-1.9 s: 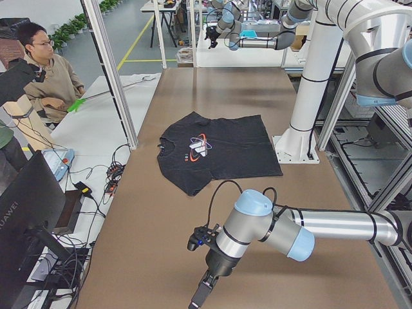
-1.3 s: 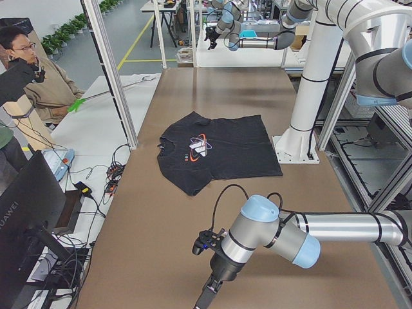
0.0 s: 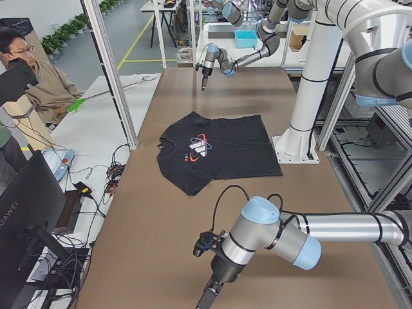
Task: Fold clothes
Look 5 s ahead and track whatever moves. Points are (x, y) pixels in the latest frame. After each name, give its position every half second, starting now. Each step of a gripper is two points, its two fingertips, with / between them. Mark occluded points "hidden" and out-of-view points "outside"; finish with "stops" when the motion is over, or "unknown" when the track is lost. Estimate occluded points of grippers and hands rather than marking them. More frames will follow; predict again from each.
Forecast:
left gripper: (196, 308)/(202, 308) (197, 308)/(202, 308) (197, 308)/(202, 308) (198, 308)/(203, 308) (198, 308)/(203, 308) (198, 308)/(203, 308) (198, 308)/(203, 308) (197, 308)/(203, 308) (196, 303)/(201, 304) (194, 298)/(199, 300) (185, 248)/(191, 250)
right gripper: (202, 91)/(204, 89) (199, 98)/(201, 96) (196, 105)/(198, 103) (193, 111)/(195, 111) (193, 110)/(195, 110) (193, 109)/(194, 109) (195, 113)/(197, 113) (193, 119)/(194, 119) (194, 121)/(195, 121) stops

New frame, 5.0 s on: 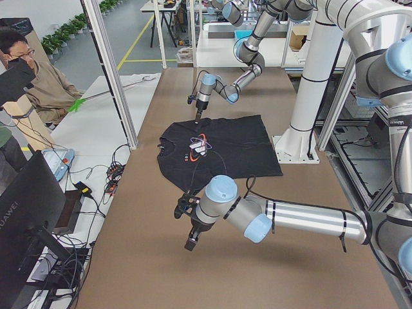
left gripper: (185, 248)/(191, 251) (184, 224)/(189, 226) (184, 203)/(188, 204) (186, 201)/(190, 202) (188, 196)/(192, 198) (190, 189)/(194, 191) (193, 182)/(196, 183) (193, 173)/(196, 174) (193, 163)/(196, 164) (193, 155)/(195, 156) (190, 152)/(193, 153)

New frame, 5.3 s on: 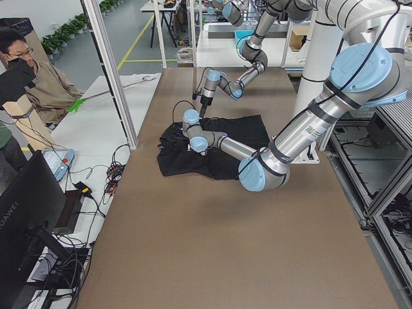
left gripper: (189, 150)/(191, 151) (189, 149)/(192, 152) (199, 149)/(203, 153) (217, 150)/(221, 152) (231, 150)/(236, 152) (231, 150)/(236, 151) (230, 150)/(236, 152) (230, 150)/(236, 152) (239, 155)/(245, 157) (257, 164)/(263, 165) (278, 172)/(283, 173)
right gripper: (200, 119)/(202, 117) (202, 118)/(204, 116) (213, 117)/(215, 115) (232, 114)/(234, 113) (248, 113)/(250, 112) (255, 115)/(257, 113) (259, 115)/(260, 114) (259, 115)/(261, 114) (261, 114)/(263, 113) stops

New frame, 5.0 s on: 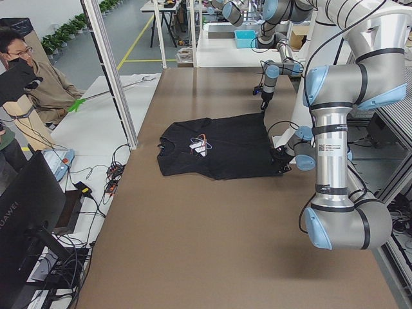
black printed t-shirt: (219, 147) (219, 147) (219, 147) (219, 147) (219, 148) (218, 148) (211, 148) (205, 148) (199, 149) (195, 149) (193, 148)
left gripper: (277, 172)/(283, 173) (281, 174)/(286, 175) (282, 175)/(286, 175) (281, 173)/(284, 174) (277, 172)/(281, 173) (271, 170)/(275, 171) (255, 158)/(258, 159) (235, 154)/(238, 154) (213, 156)/(216, 156) (191, 159)/(194, 160) (182, 164)/(185, 164)
right gripper: (263, 112)/(265, 112) (263, 112)/(265, 112) (263, 112)/(265, 112) (263, 112)/(265, 112) (264, 111)/(266, 111) (266, 109)/(268, 109) (253, 102)/(255, 102) (235, 98)/(237, 98) (215, 98)/(217, 98) (197, 102)/(198, 102) (188, 105)/(190, 105)

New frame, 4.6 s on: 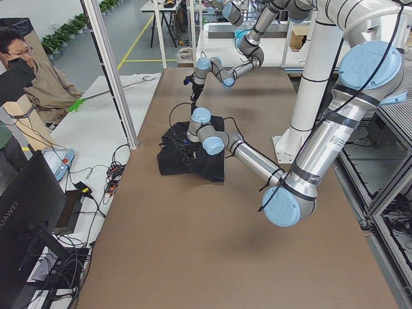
black printed t-shirt: (194, 149) (193, 148) (192, 148) (191, 148) (191, 149) (191, 149) (191, 149) (191, 149) (191, 149) (191, 149) (207, 145)
left gripper: (185, 160)/(189, 160) (181, 165)/(184, 166) (176, 171)/(179, 172) (171, 176)/(175, 177) (167, 176)/(173, 178) (167, 175)/(172, 177) (166, 175)/(172, 177) (166, 175)/(172, 177) (166, 175)/(172, 177) (166, 174)/(172, 176) (173, 169)/(180, 170)
right gripper: (192, 103)/(194, 103) (187, 105)/(189, 105) (183, 108)/(185, 108) (178, 109)/(181, 110) (179, 109)/(183, 111) (196, 113)/(201, 114) (210, 116)/(216, 117) (213, 115)/(217, 116) (215, 114)/(219, 115) (218, 113)/(220, 114) (239, 109)/(242, 107)

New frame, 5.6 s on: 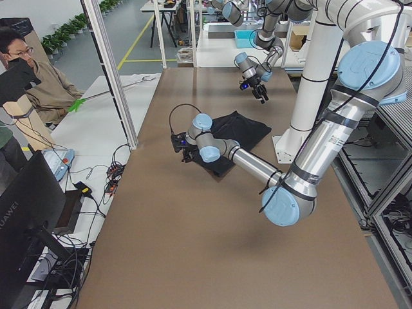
black printed t-shirt: (227, 142) (226, 142) (225, 142) (223, 143) (221, 145) (218, 146) (206, 148) (199, 150) stops
left gripper: (182, 162)/(189, 162) (201, 169)/(208, 169) (221, 175)/(227, 177) (212, 175)/(217, 176) (199, 174)/(203, 175) (185, 172)/(188, 173) (163, 154)/(166, 154) (152, 146)/(157, 146) (151, 147)/(157, 145) (153, 151)/(160, 147) (155, 154)/(162, 149)
right gripper: (263, 103)/(268, 100) (252, 105)/(258, 103) (240, 107)/(247, 106) (238, 107)/(245, 106) (237, 107)/(244, 106) (236, 107)/(243, 106) (232, 107)/(239, 106) (230, 109)/(236, 109) (230, 116)/(236, 115) (232, 125)/(238, 124) (235, 134)/(240, 133)

